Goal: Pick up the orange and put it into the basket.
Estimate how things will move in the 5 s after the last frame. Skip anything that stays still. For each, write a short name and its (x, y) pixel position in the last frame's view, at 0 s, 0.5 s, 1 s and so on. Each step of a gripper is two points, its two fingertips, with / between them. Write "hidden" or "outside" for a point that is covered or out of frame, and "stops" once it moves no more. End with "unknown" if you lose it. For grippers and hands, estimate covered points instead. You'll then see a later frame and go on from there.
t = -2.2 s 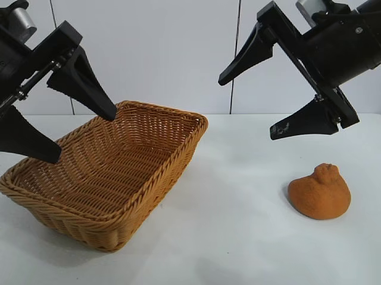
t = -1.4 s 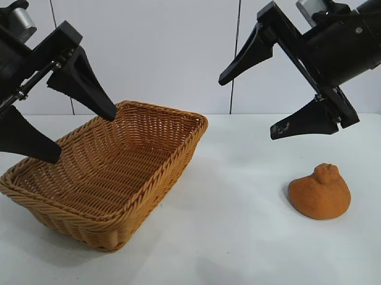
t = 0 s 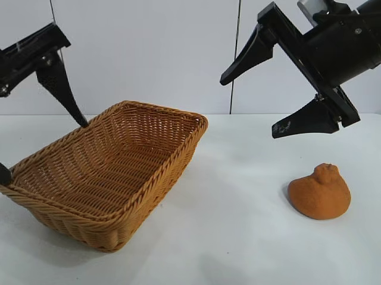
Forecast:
brown wicker basket: (106, 174) (106, 174) (106, 174) (106, 174) (111, 172) (127, 158) (136, 135) (143, 144) (154, 167) (159, 180) (158, 180)
left gripper: (86, 125)/(8, 179) (58, 140)/(0, 193) (71, 170)/(16, 225) (77, 202)/(36, 251) (60, 205)/(52, 234) (56, 180)/(48, 197) (61, 149)/(45, 152) (73, 148)/(55, 146) (84, 171)/(65, 169) (102, 179)/(60, 181) (85, 142)/(29, 148)

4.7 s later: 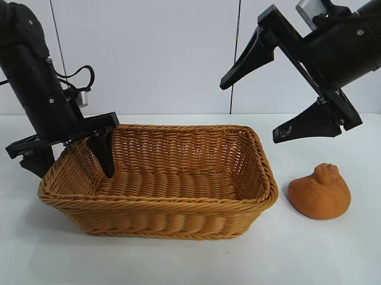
left gripper: (111, 177)/(52, 182) (70, 123)/(16, 129) (12, 111)/(2, 117) outside outside outside outside outside outside outside outside
right gripper: (221, 87)/(274, 137) (221, 87)/(274, 137) (221, 89)/(274, 140) (220, 91)/(274, 142) (220, 91)/(274, 142) (226, 93)/(278, 143) (269, 108)/(320, 142) (313, 123)/(362, 142) (336, 130)/(380, 141) (305, 165)/(369, 183) (316, 185)/(349, 183)

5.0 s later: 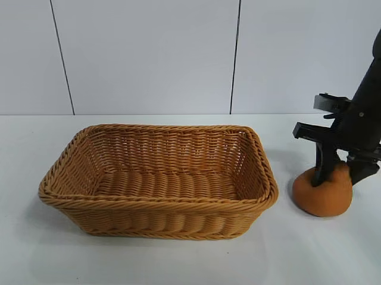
orange with knobby top: (323, 191) (331, 149) (273, 133) (190, 129) (174, 161) (177, 180) stops
right gripper: (316, 185)/(349, 183) (323, 143)/(353, 137) (267, 127)/(294, 120) (185, 125)/(209, 116) (155, 146)/(191, 145) (149, 145)/(201, 148) (173, 118)/(233, 117) (255, 94)/(312, 93) (315, 99)/(372, 98) (367, 114)/(380, 114) outside

